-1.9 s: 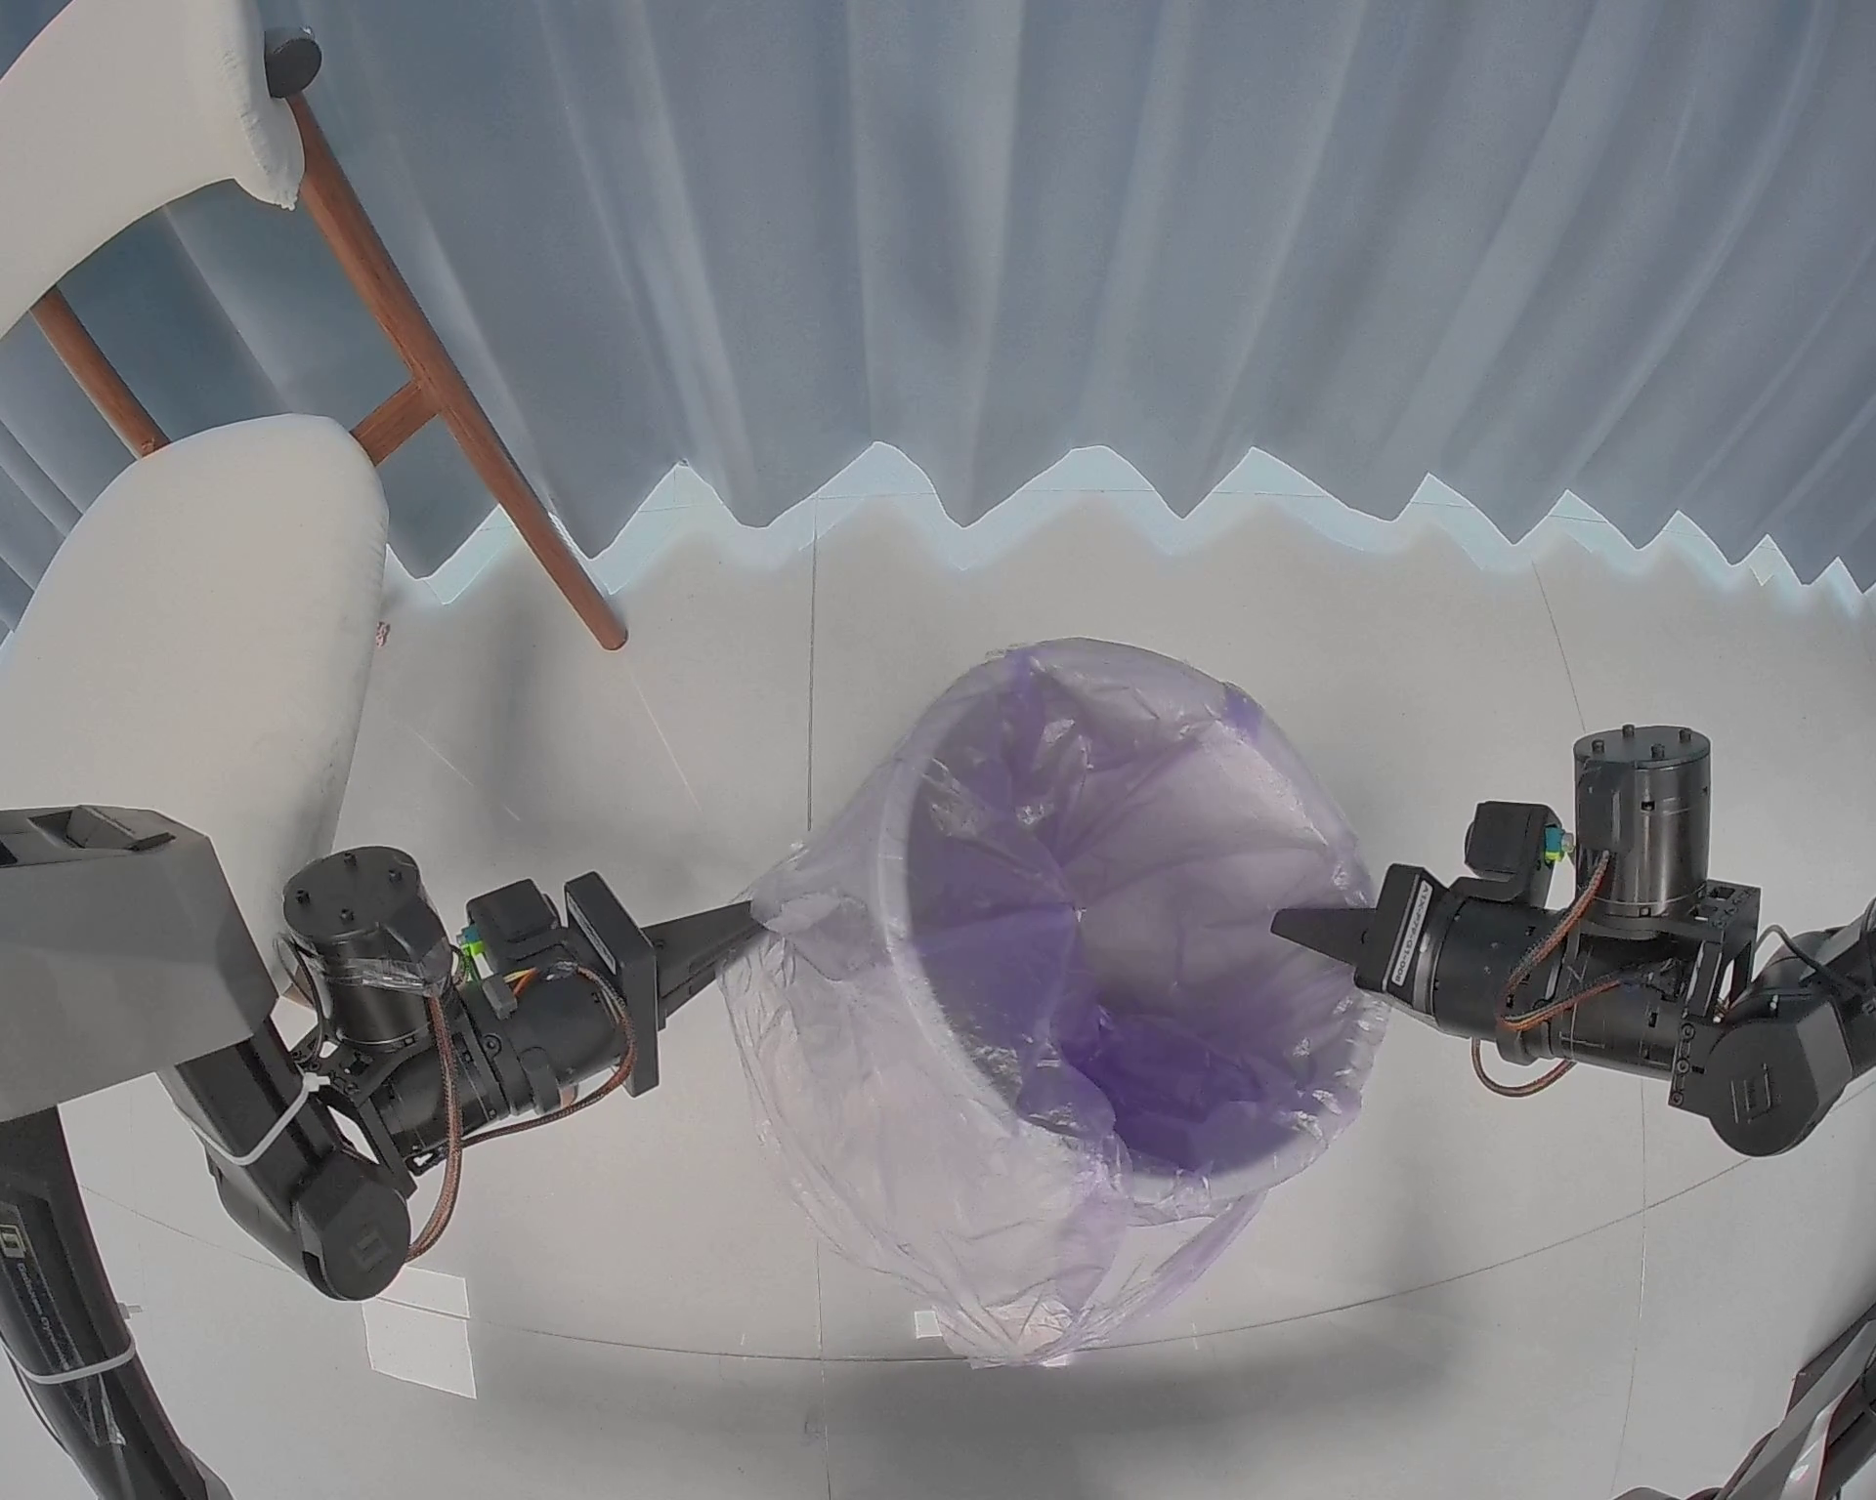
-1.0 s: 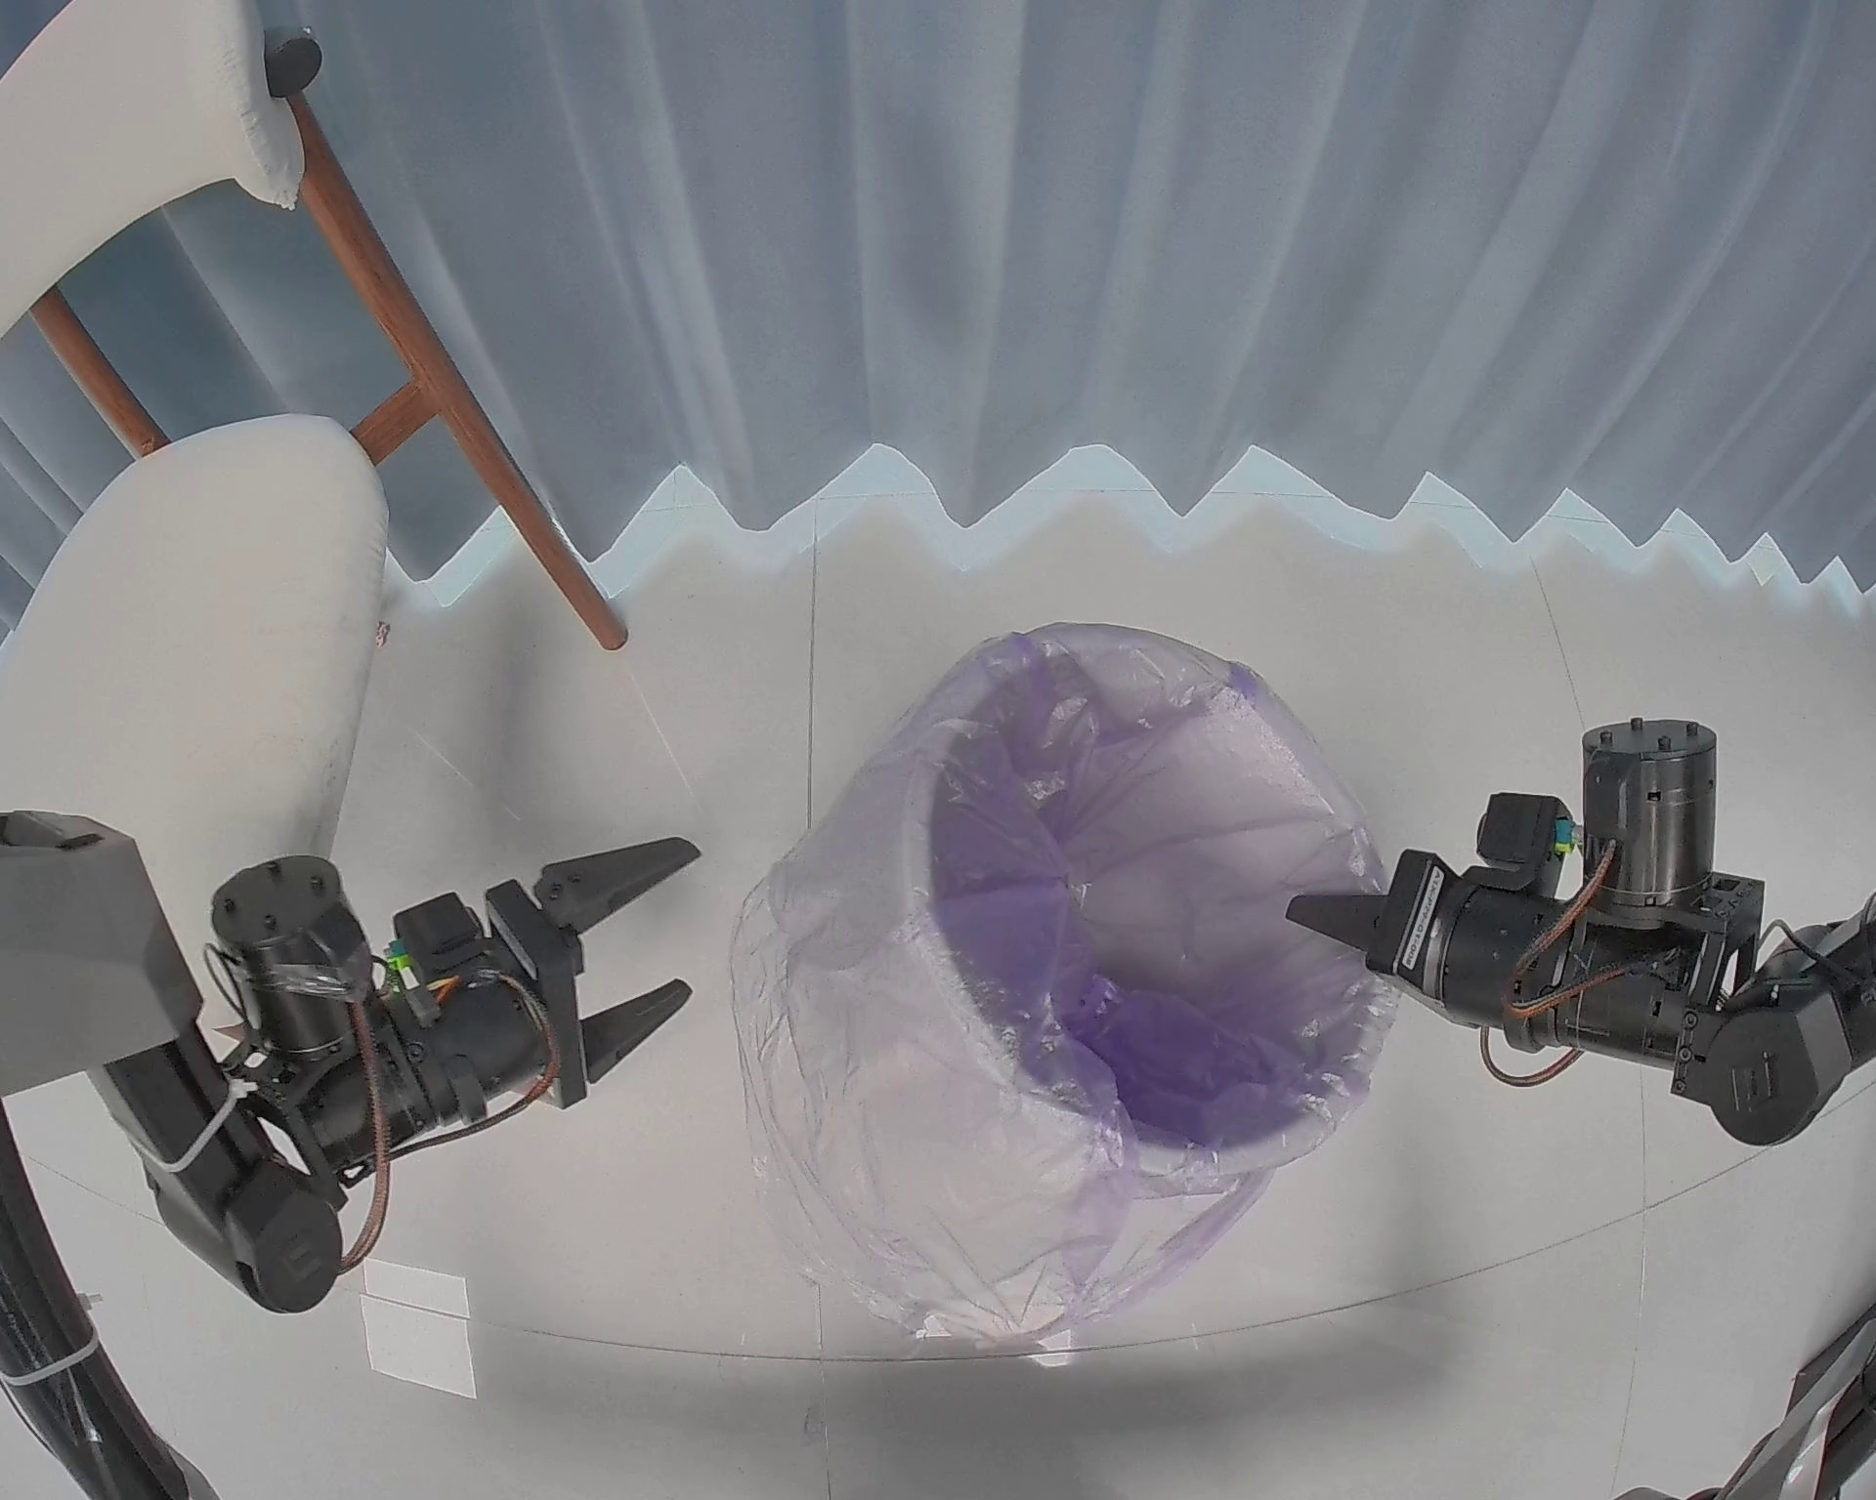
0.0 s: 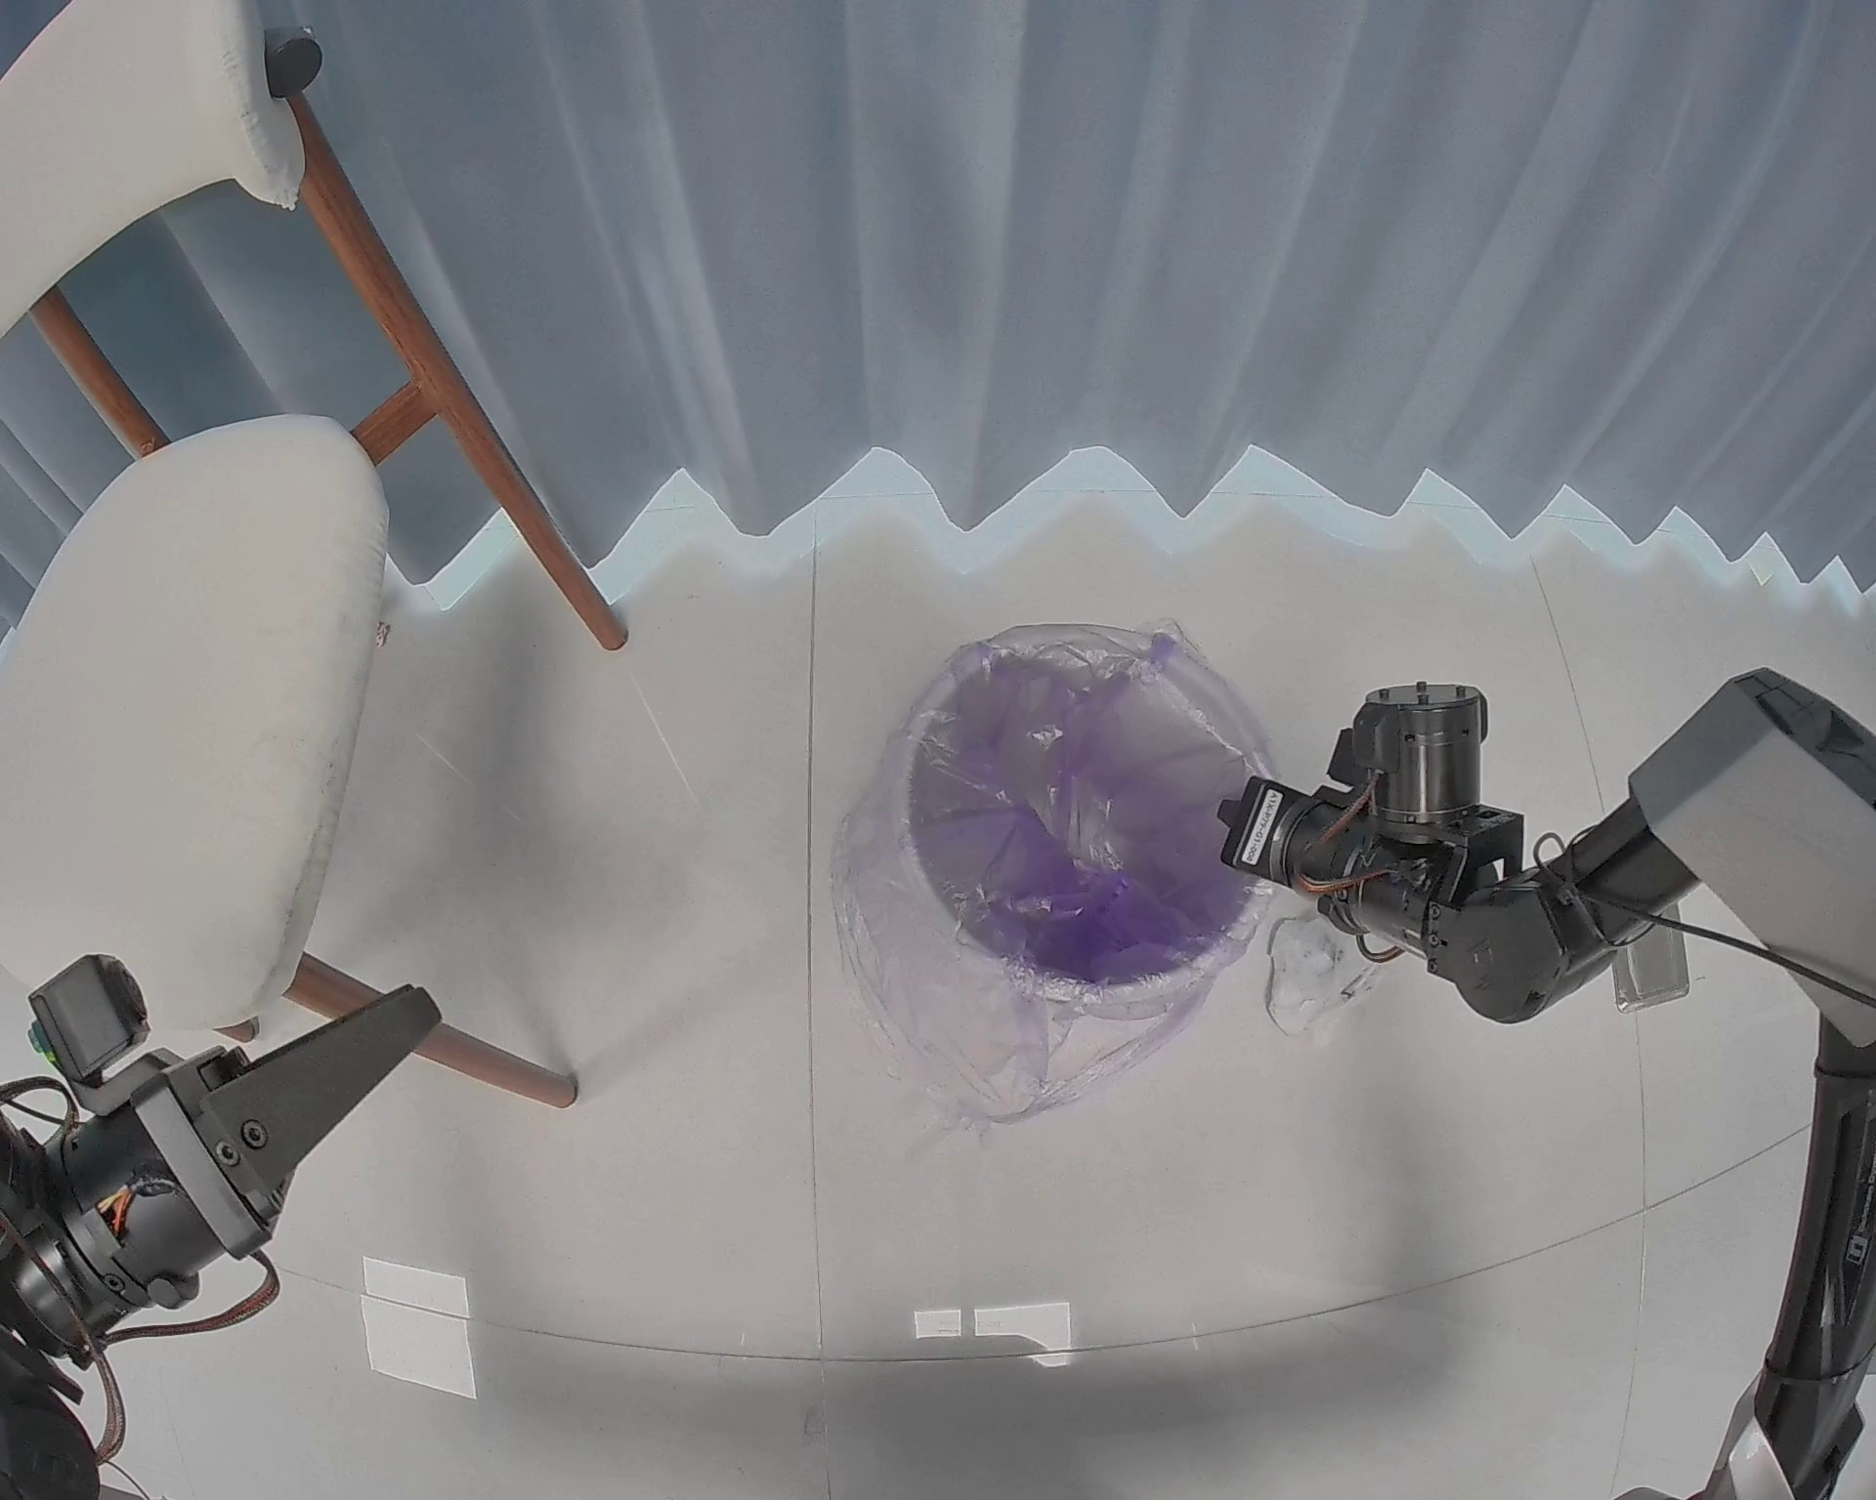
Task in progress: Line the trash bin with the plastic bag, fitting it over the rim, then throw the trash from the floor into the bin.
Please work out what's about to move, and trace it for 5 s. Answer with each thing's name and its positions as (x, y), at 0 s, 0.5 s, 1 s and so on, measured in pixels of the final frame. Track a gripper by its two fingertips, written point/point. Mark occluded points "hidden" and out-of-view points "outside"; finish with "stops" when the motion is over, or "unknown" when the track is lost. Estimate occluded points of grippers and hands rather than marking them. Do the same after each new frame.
white trash bin: (1070, 850) (1049, 843) (1046, 823) (1046, 823) (1046, 823) (1046, 823) (1046, 823) (1043, 827) (1029, 858) (1033, 930) (1021, 1020)
purple plastic bag: (1055, 864) (1040, 864) (1038, 844) (1038, 844) (1038, 844) (1038, 844) (1038, 844) (1035, 847) (1024, 871) (1031, 937) (1022, 1023)
robot's left gripper: (413, 1001)/(421, 1014) (355, 971)/(391, 1019) (331, 967)/(369, 1021) (329, 992)/(391, 1072) (296, 1044)/(383, 1113) (241, 1178)/(338, 1268) (193, 1169)/(288, 1273) (141, 1077)/(225, 1172) (168, 990)/(242, 1080) (458, 884)/(578, 924) (797, 1034)/(884, 1008)
robot's right gripper: (1228, 814)/(1243, 819) (1194, 814)/(1209, 820) (1139, 823)/(1241, 860) (1250, 789)/(1361, 841) (1514, 822)/(1608, 881) (1567, 865)/(1660, 903) (1338, 881)/(1446, 926) (1153, 880)/(1271, 932) (1153, 890)/(1169, 896) (1199, 876)/(1217, 879) (1176, 966)/(1196, 964)

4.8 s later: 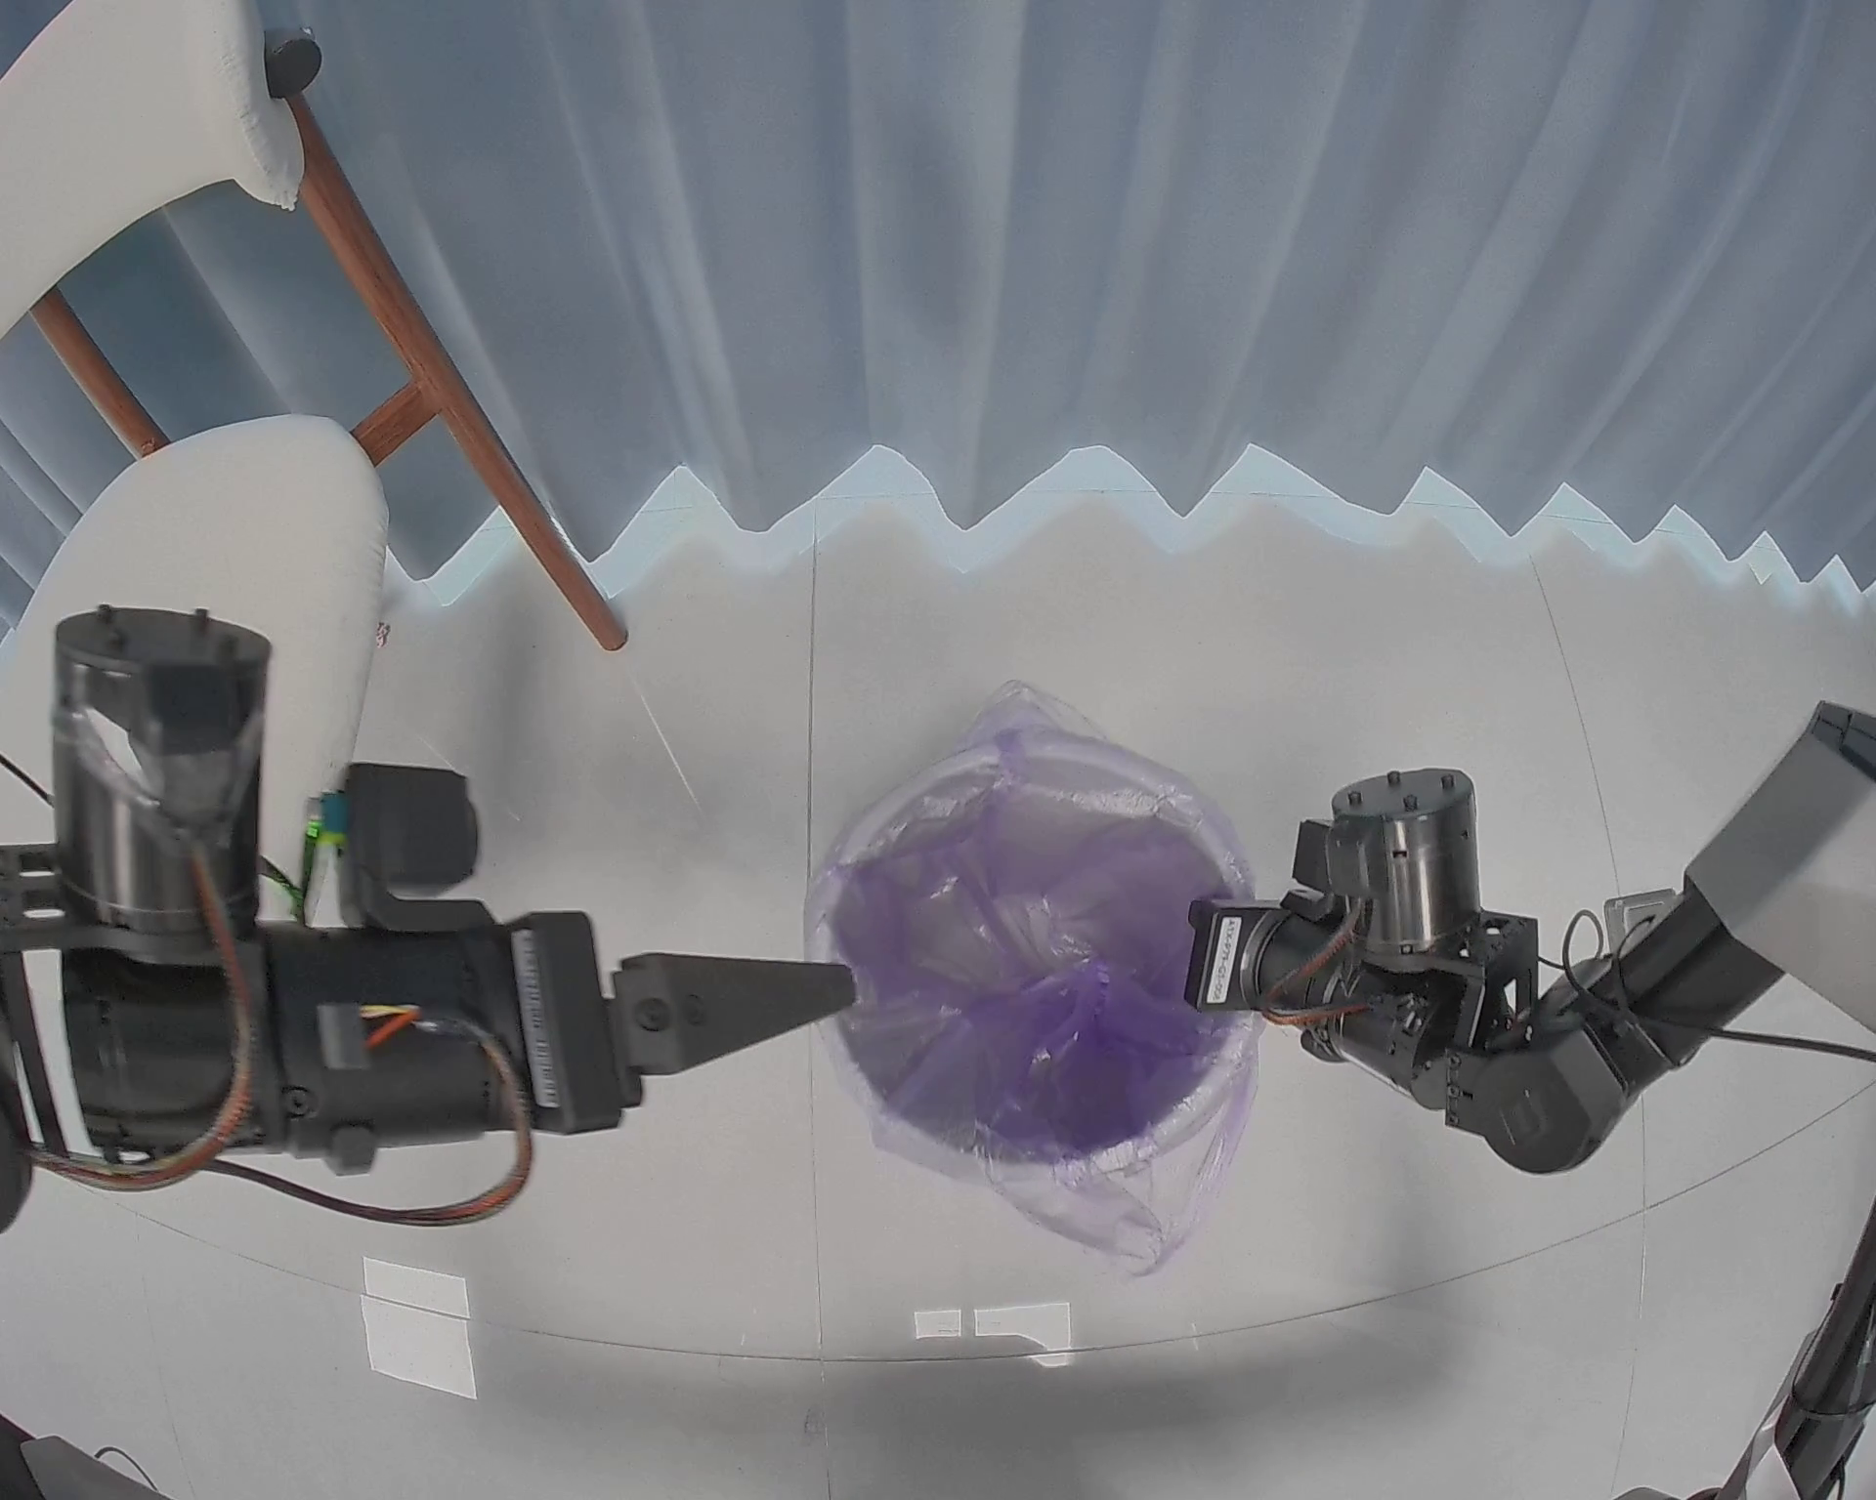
white trash bin: (1035, 973) (1001, 1092) (979, 1134) (971, 1127) (967, 1122) (967, 1122) (942, 1142) (920, 1154) (938, 1151) (973, 1134) (973, 1130)
purple plastic bag: (1035, 976) (1003, 1095) (984, 1139) (977, 1134) (973, 1131) (973, 1131) (946, 1145) (926, 1154) (944, 1151) (979, 1137) (977, 1133)
robot's left gripper: (677, 1012)/(843, 988) (891, 1114)/(901, 1110) (935, 1198)/(945, 1194) (924, 1184)/(933, 1179) (858, 1229)/(1001, 1158) (841, 1222)/(1008, 1136) (828, 1134)/(999, 1049) (808, 1085)/(966, 993) (839, 1148)/(1008, 1069) (883, 1262)/(1066, 1200) (824, 1144)/(1012, 1137)
robot's right gripper: (1202, 914)/(1221, 914) (1130, 1027)/(1151, 1021) (1123, 1026)/(1144, 1020) (1130, 1012)/(1151, 1007) (1130, 1011)/(1151, 1006) (1132, 1013)/(1153, 1008) (1102, 1028)/(1124, 1022) (1100, 1035)/(1122, 1028) (1112, 1032)/(1134, 1026) (1127, 1022)/(1149, 1016) (1129, 1020)/(1151, 1014)

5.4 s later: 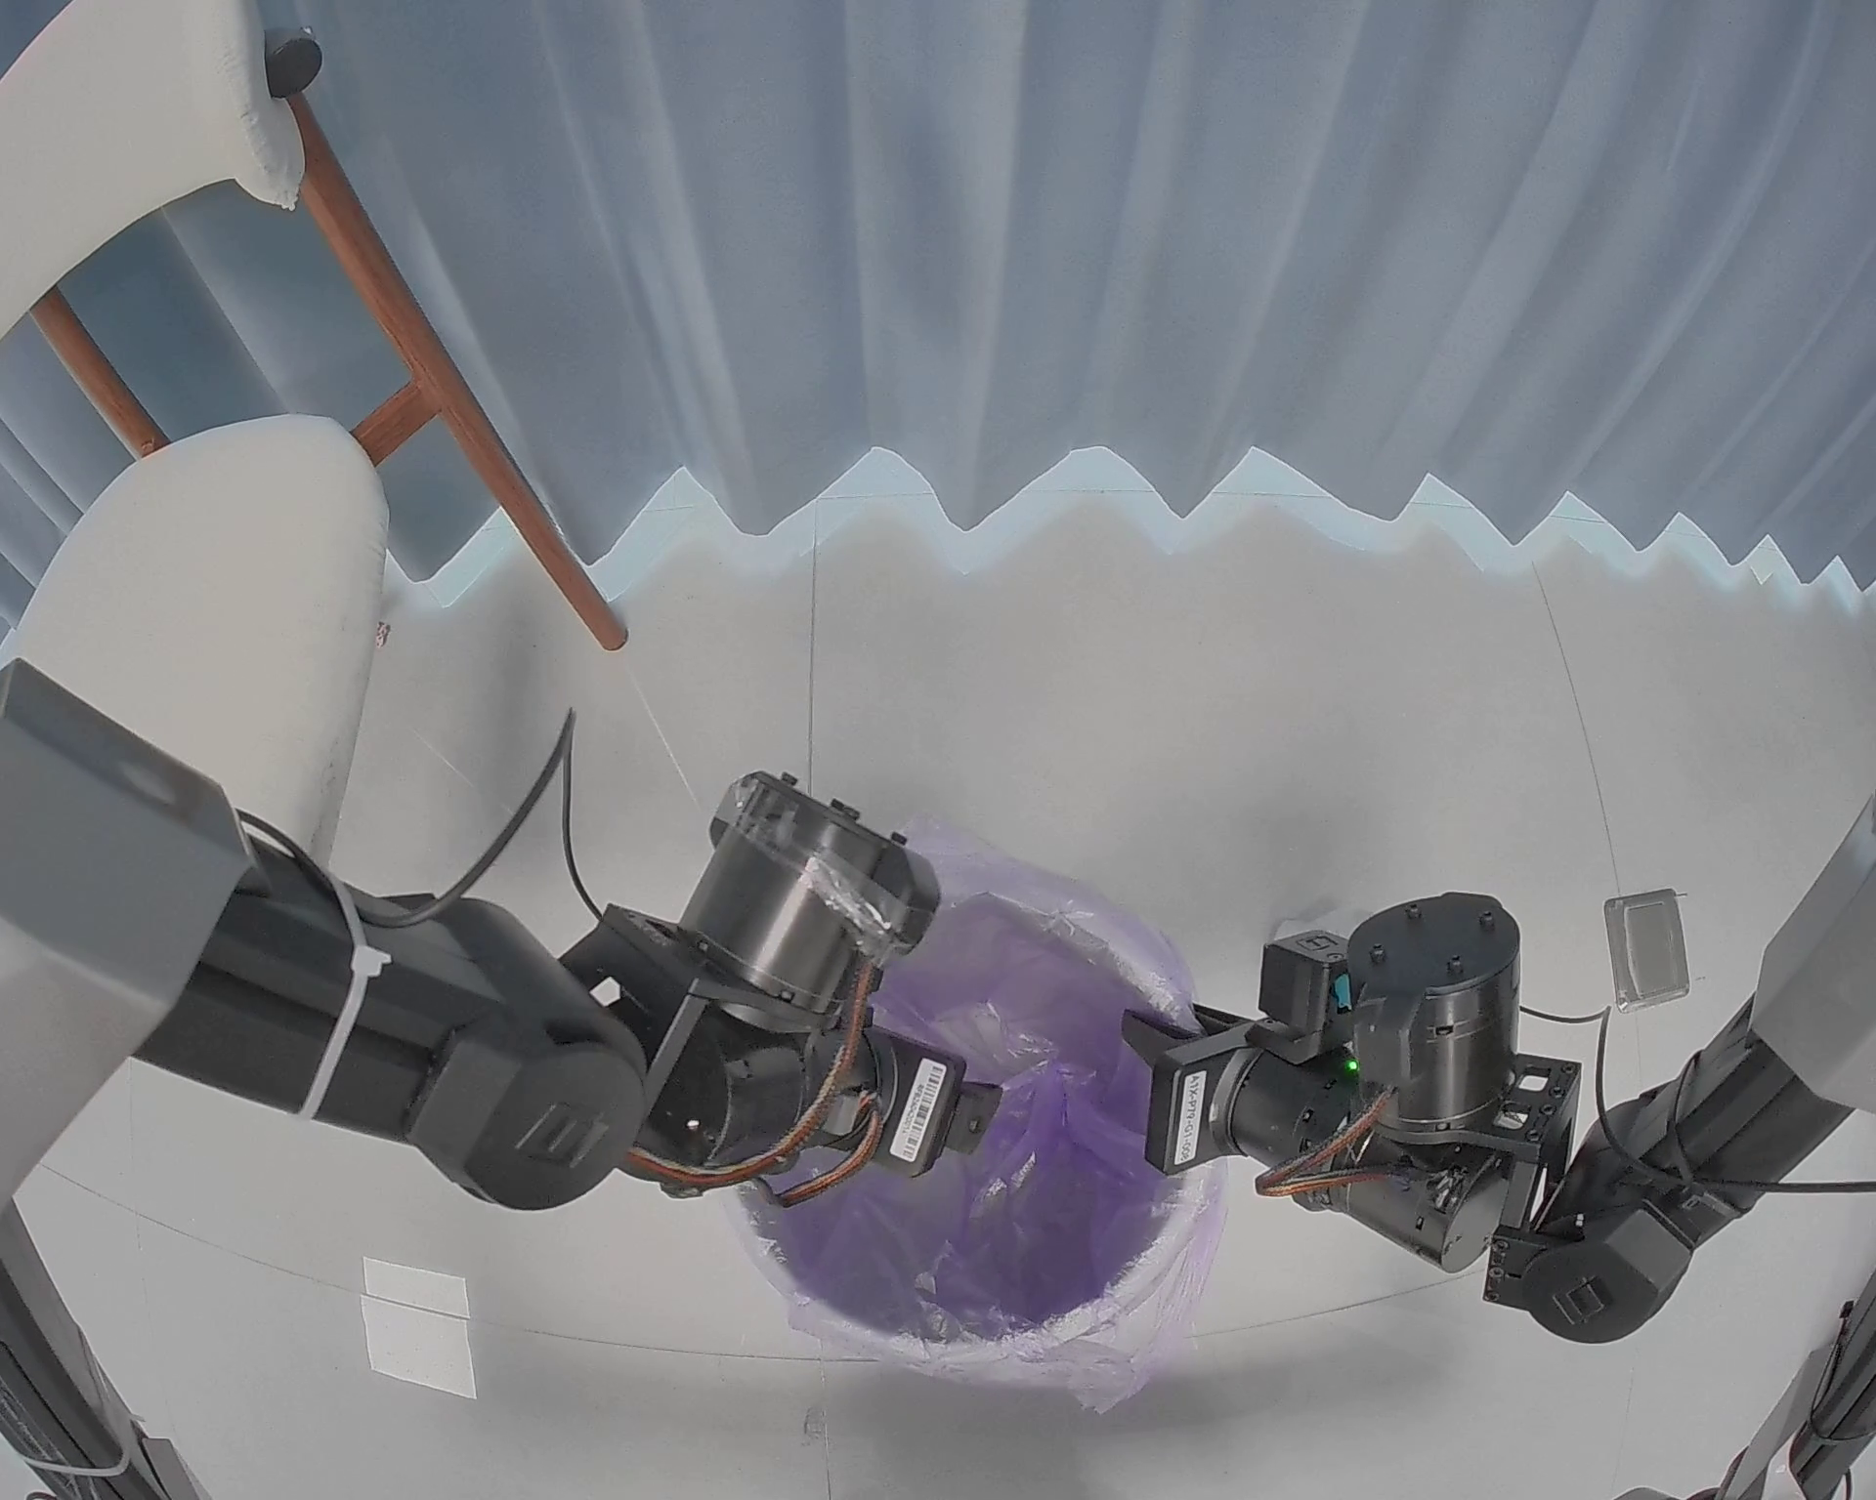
white trash bin: (976, 1128) (997, 1143) (997, 1140) (1006, 1125) (1012, 1047) (1013, 911) (1009, 926) (1005, 940) stops
purple plastic bag: (979, 1128) (1000, 1143) (1000, 1143) (1009, 1135) (1012, 1070) (1008, 950) stops
robot's left gripper: (810, 1028)/(984, 1092) (862, 1096)/(977, 1242) (894, 1165)/(998, 1320) (881, 1176)/(999, 1319) (840, 986)/(1028, 1068) (446, 756)/(602, 723) (200, 757)/(312, 671) (202, 751)/(308, 667) (355, 700)/(471, 632) (598, 989)/(753, 979) (731, 1001)/(877, 986)
robot's right gripper: (1136, 1026)/(1157, 1020) (1144, 1042)/(1165, 1036) (1141, 1044)/(1163, 1038) (1146, 1040)/(1168, 1034) (1203, 963)/(1221, 966) (1197, 832)/(1211, 841) (1151, 846)/(1166, 850) (1112, 894)/(1186, 910) (1121, 905)/(1231, 934) (1255, 883)/(1362, 922) (1347, 875)/(1448, 920)

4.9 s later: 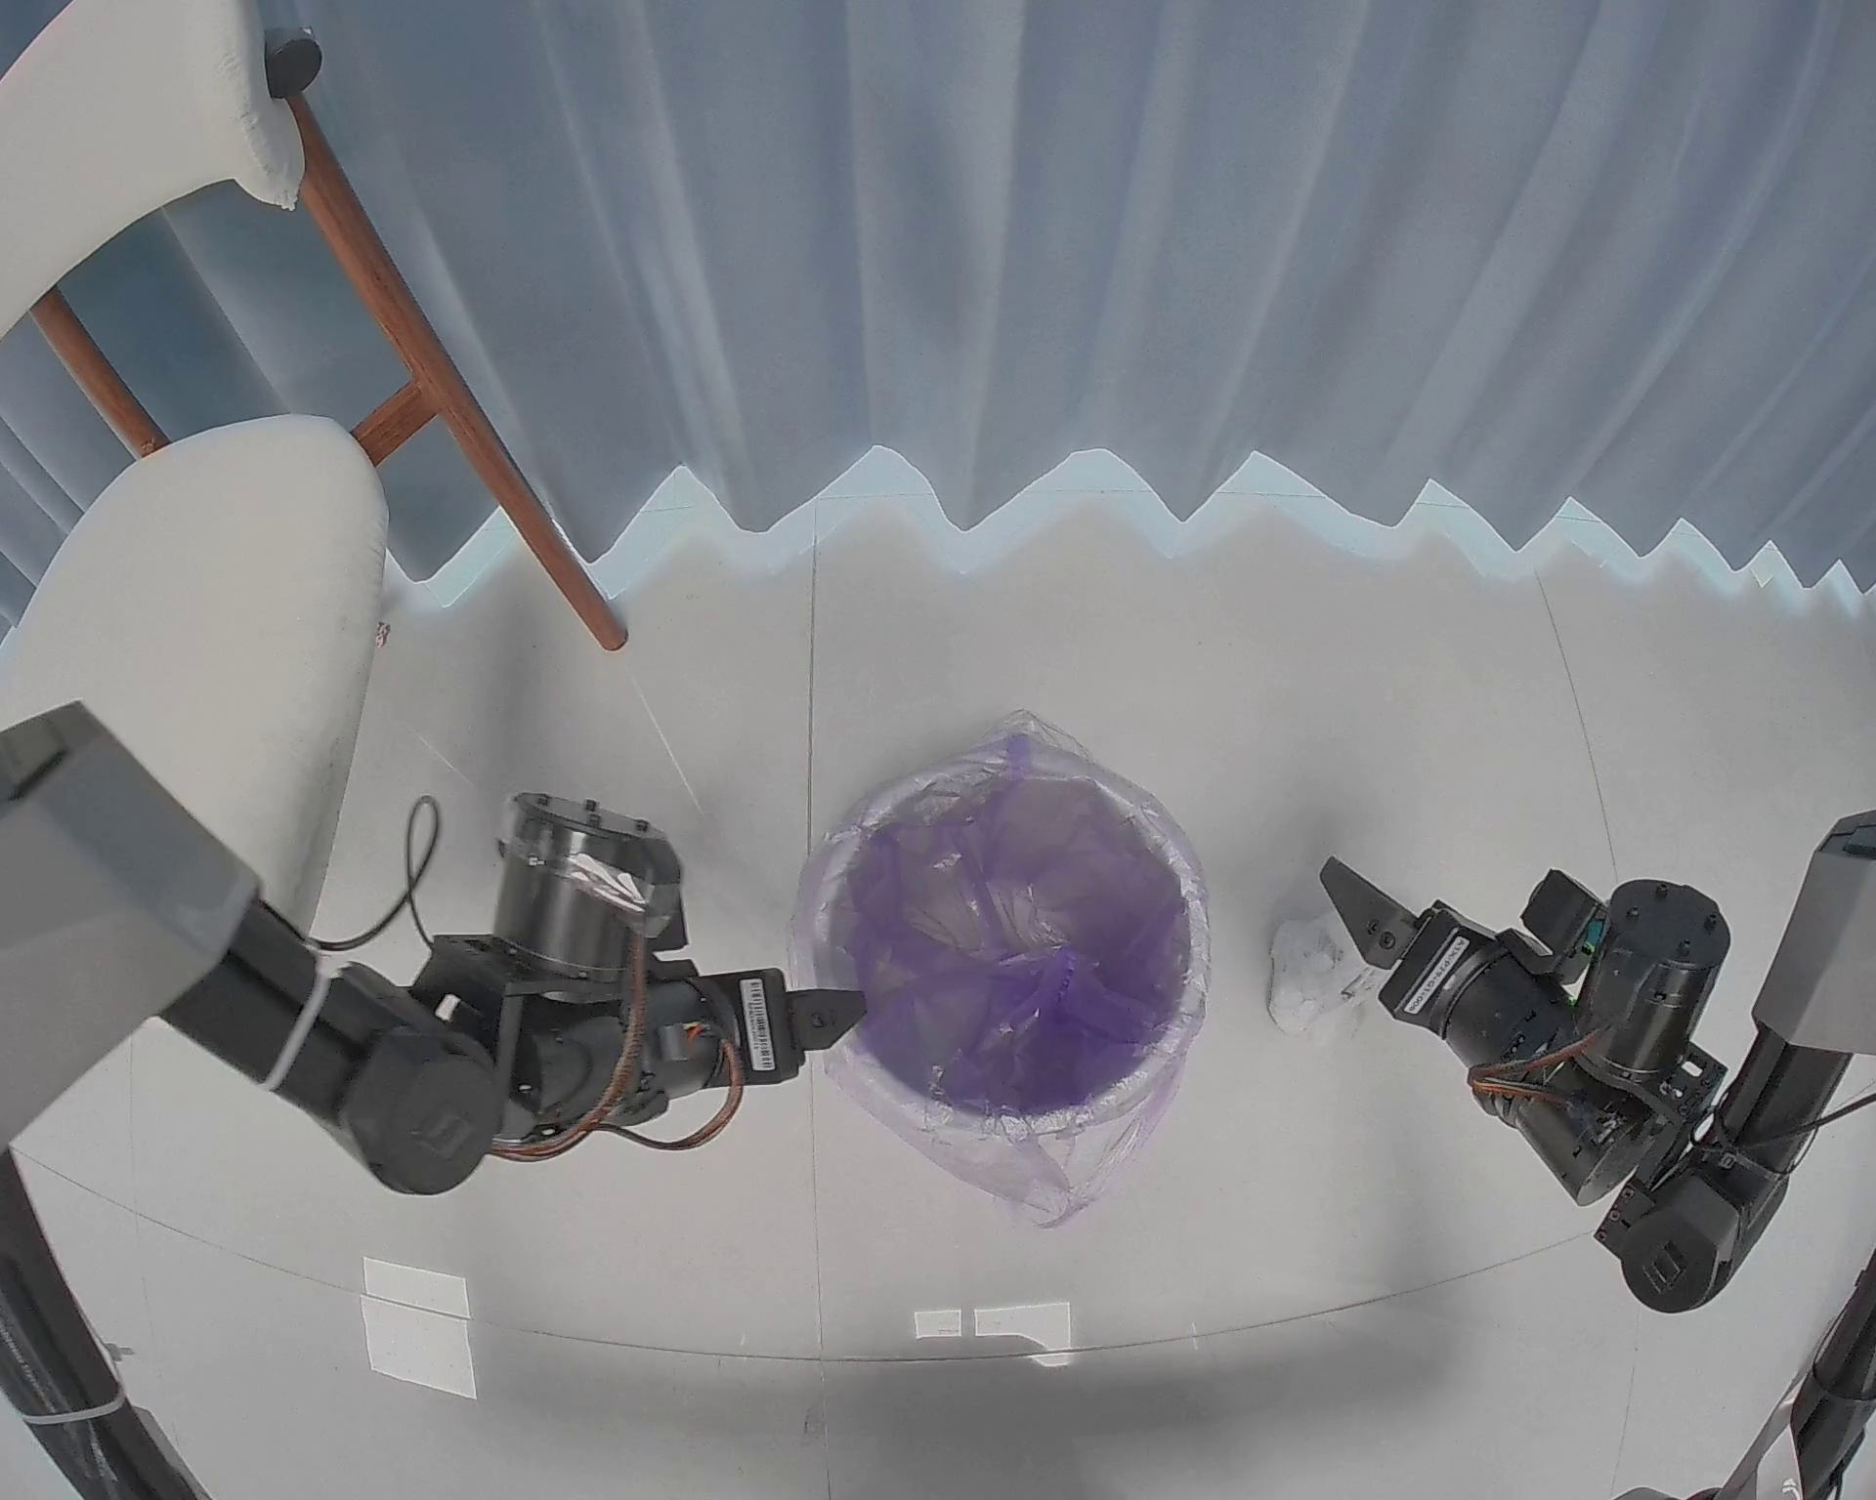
white trash bin: (1003, 949) (1003, 949) (982, 947) (949, 942) (936, 967) (941, 975) (928, 943) (910, 913) (929, 925) (959, 947) (968, 931)
purple plastic bag: (1000, 961) (1000, 961) (983, 963) (955, 966) (945, 994) (949, 1001) (932, 964) (913, 936) (932, 949) (962, 970) (971, 952)
robot's left gripper: (708, 1016)/(857, 1002) (780, 984)/(916, 965) (791, 948)/(807, 943) (766, 911)/(780, 905) (751, 923)/(765, 919) (758, 916)/(774, 912) (733, 865)/(749, 861) (697, 845)/(712, 839) (722, 850)/(737, 844) (760, 885)/(776, 879) (755, 862)/(771, 856)
robot's right gripper: (1335, 875)/(1437, 919) (1371, 879)/(1469, 924) (1413, 877)/(1499, 938) (1359, 981)/(1416, 1042) (1237, 1019)/(1289, 1062) (1203, 1047)/(1267, 1088) (1213, 1100)/(1291, 1130) (1274, 1076)/(1351, 1121) (1154, 1232)/(1240, 1235) (1030, 1258)/(1127, 1245) (1048, 1273)/(1158, 1287)

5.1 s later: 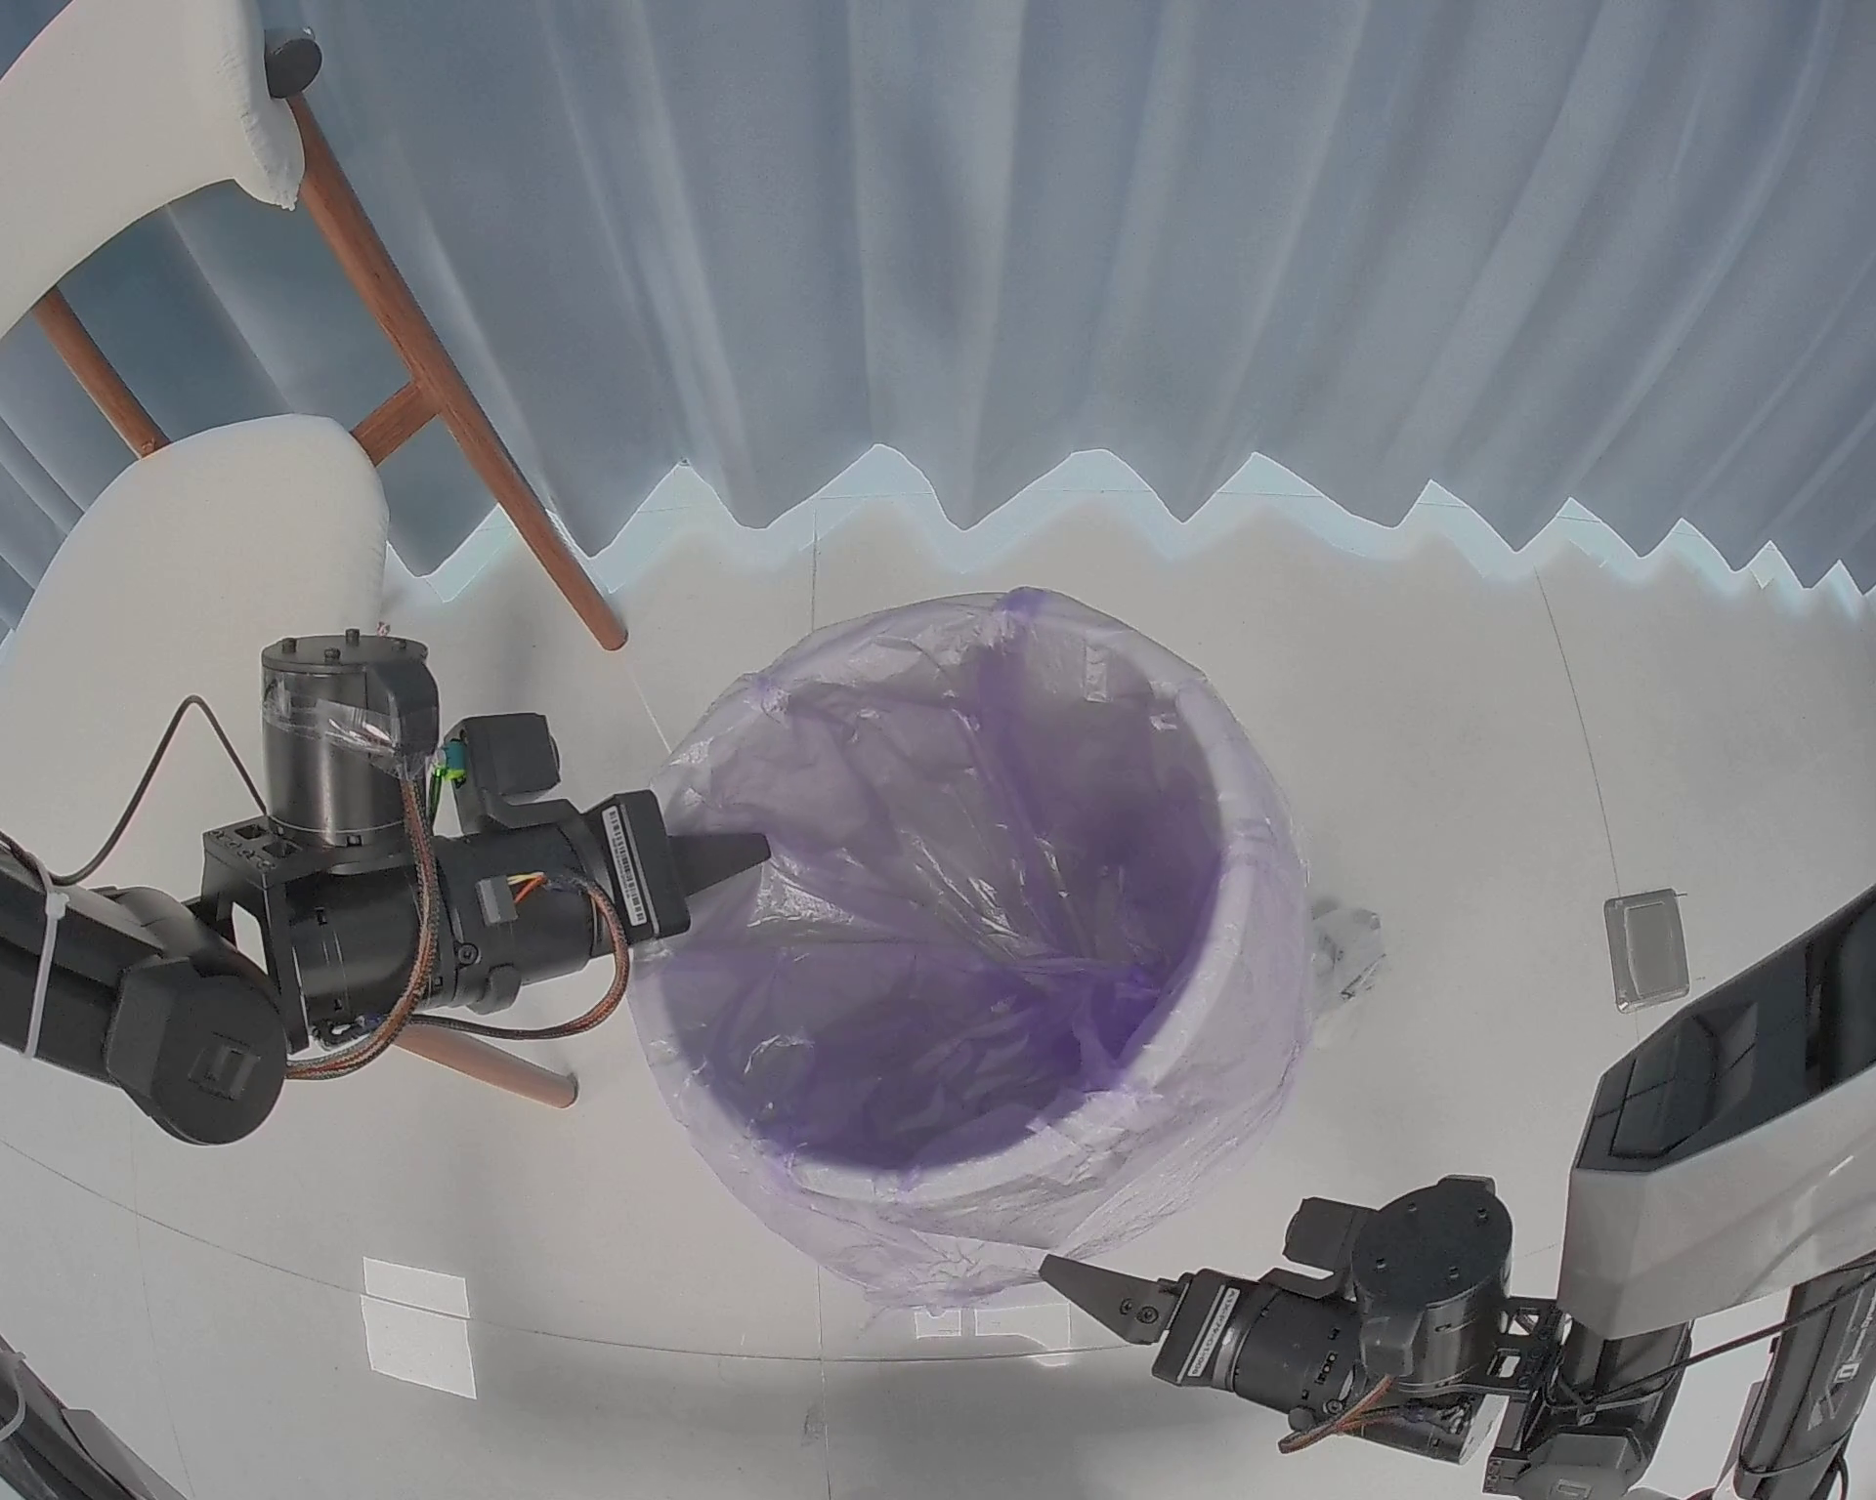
white trash bin: (967, 923) (920, 891) (923, 876) (1003, 901) (1051, 967) (1064, 1005) stops
purple plastic bag: (970, 943) (923, 914) (923, 902) (1001, 921) (1044, 984) (1055, 1017) stops
robot's left gripper: (748, 854)/(764, 848) (706, 831)/(722, 823) (707, 836)/(724, 829) (809, 849)/(826, 844) (892, 926)/(909, 923) (818, 926)/(951, 903) (677, 896)/(827, 867) (406, 810)/(537, 770) (298, 779)/(413, 729) (256, 828)/(370, 791) (238, 843)/(352, 808)
robot's right gripper: (1056, 1274)/(1165, 1295) (1140, 1277)/(1244, 1309) (1338, 1016)/(1417, 1086) (1370, 958)/(1440, 1039) (1381, 947)/(1450, 1029) (1388, 960)/(1457, 1042) (1402, 1015)/(1470, 1095) (1382, 1018)/(1451, 1093) (1362, 998)/(1446, 1063) (1311, 971)/(1409, 994) (1353, 966)/(1365, 969)

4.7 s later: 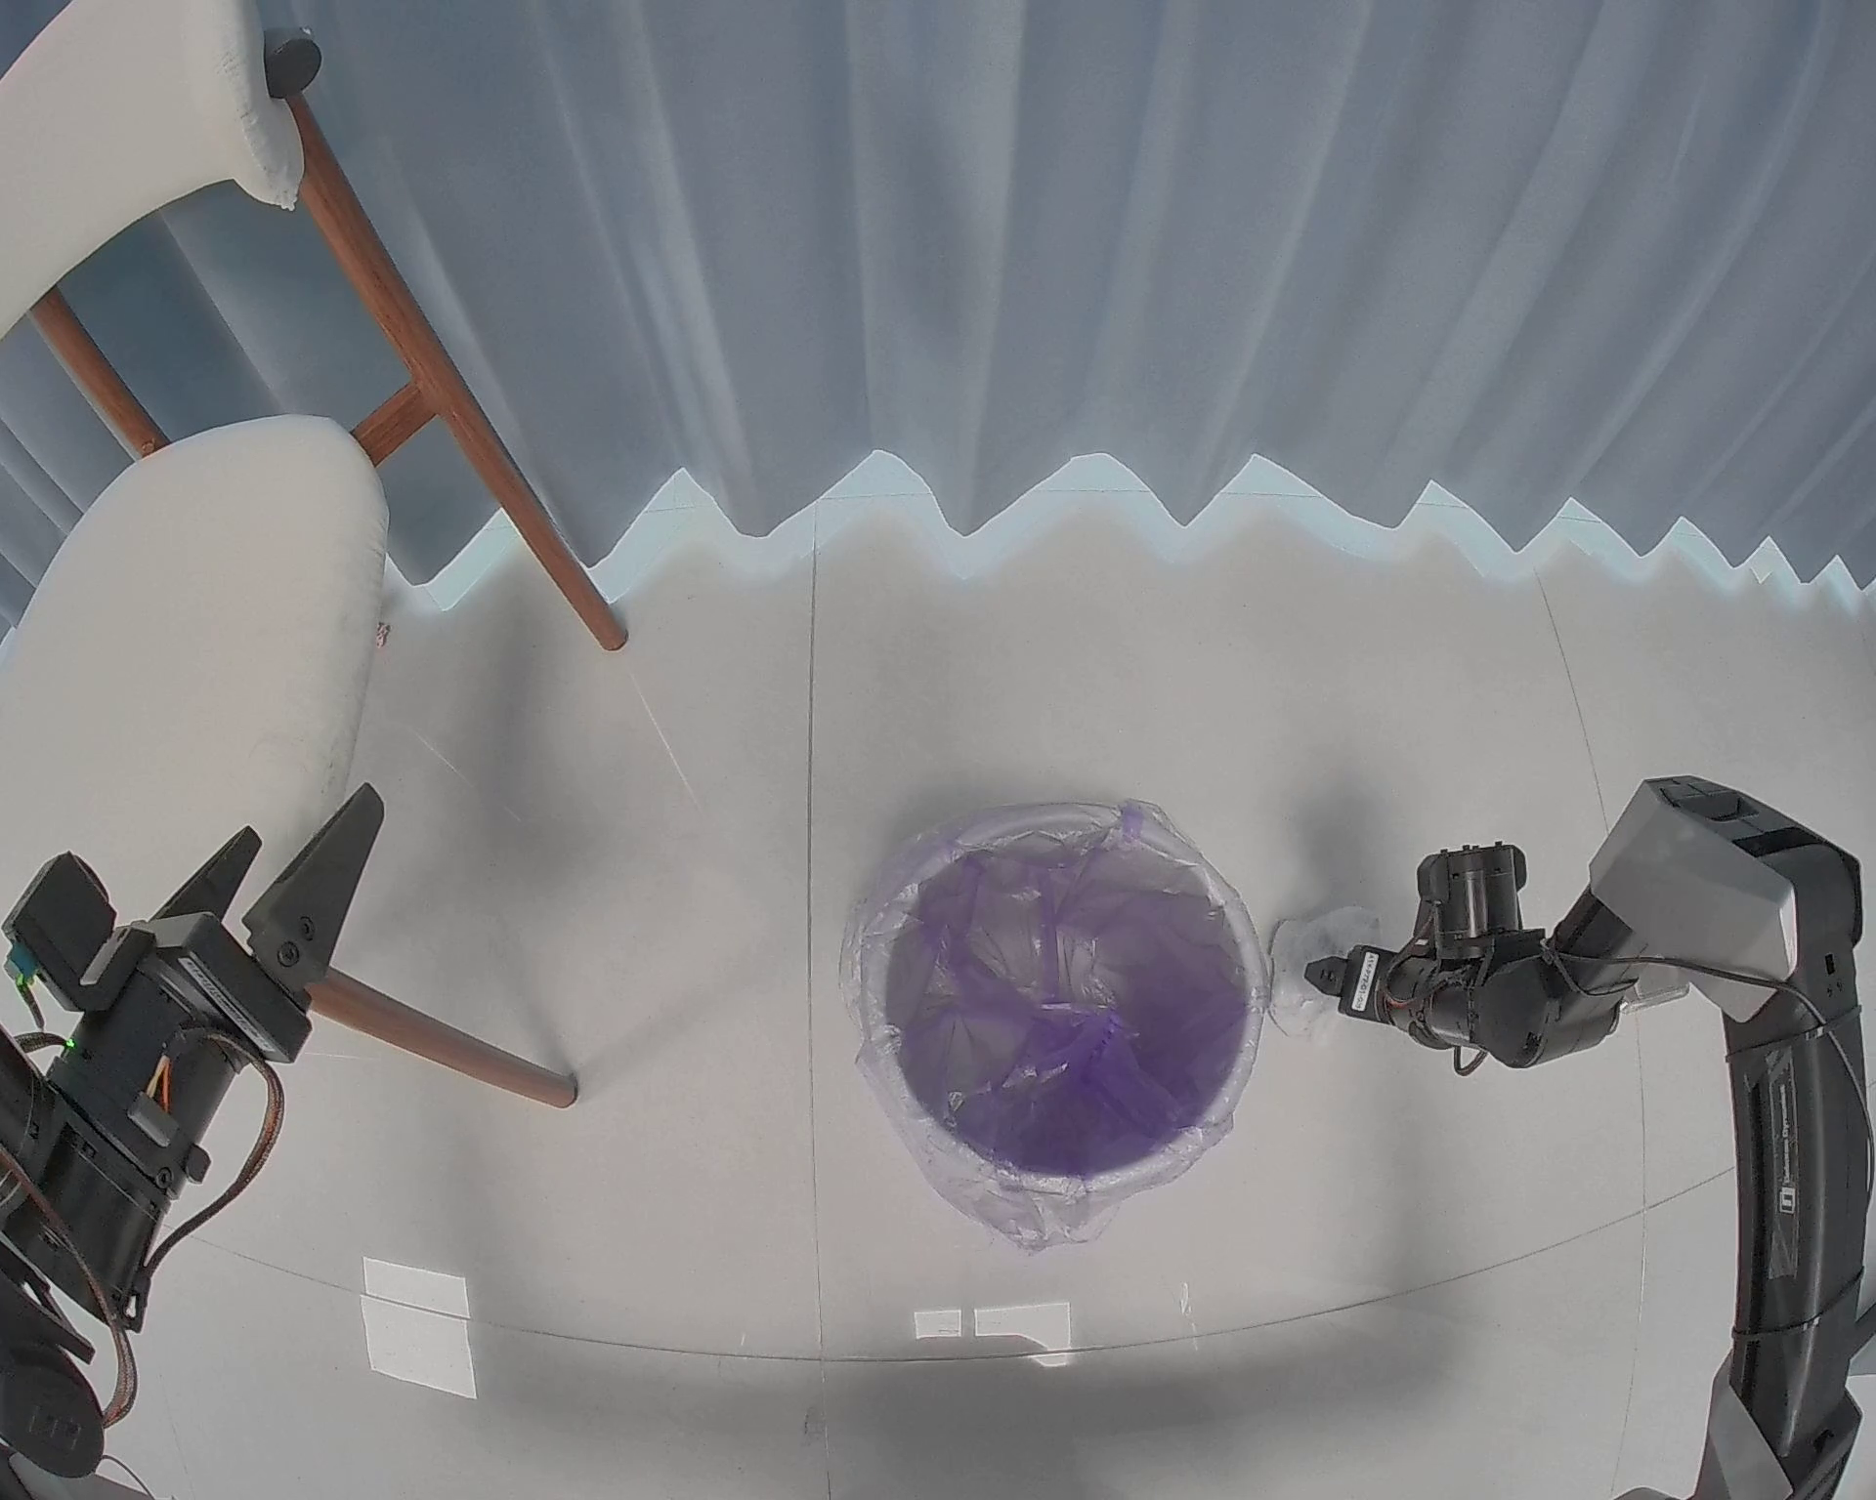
crumpled white paper: (1325, 970) (1330, 961) (1395, 902) (1410, 876) (1329, 942) (1188, 1072) (1058, 1010) (1047, 986) (1053, 997) (1060, 1011) (1066, 1025)
robot's left gripper: (253, 837)/(367, 802) (211, 842)/(323, 806) (138, 849)/(243, 809) (76, 915)/(177, 881) (103, 1195)/(228, 1230) (75, 1250)/(201, 1296) (65, 1243)/(200, 1309) (59, 1241)/(191, 1306) (40, 1244)/(159, 1281) (69, 1251)/(197, 1310) (85, 1257)/(217, 1328)
robot's right gripper: (1316, 976)/(1412, 997) (1352, 964)/(1360, 966) (1419, 913)/(1427, 917) (1476, 824)/(1485, 824) (1389, 947)/(1398, 941) (1238, 1073)/(1248, 1064) (1094, 998)/(1104, 991) (1078, 980)/(1088, 975) (1049, 1007)/(1172, 962) (1130, 884)/(1270, 842) (1549, 881)/(1667, 852)

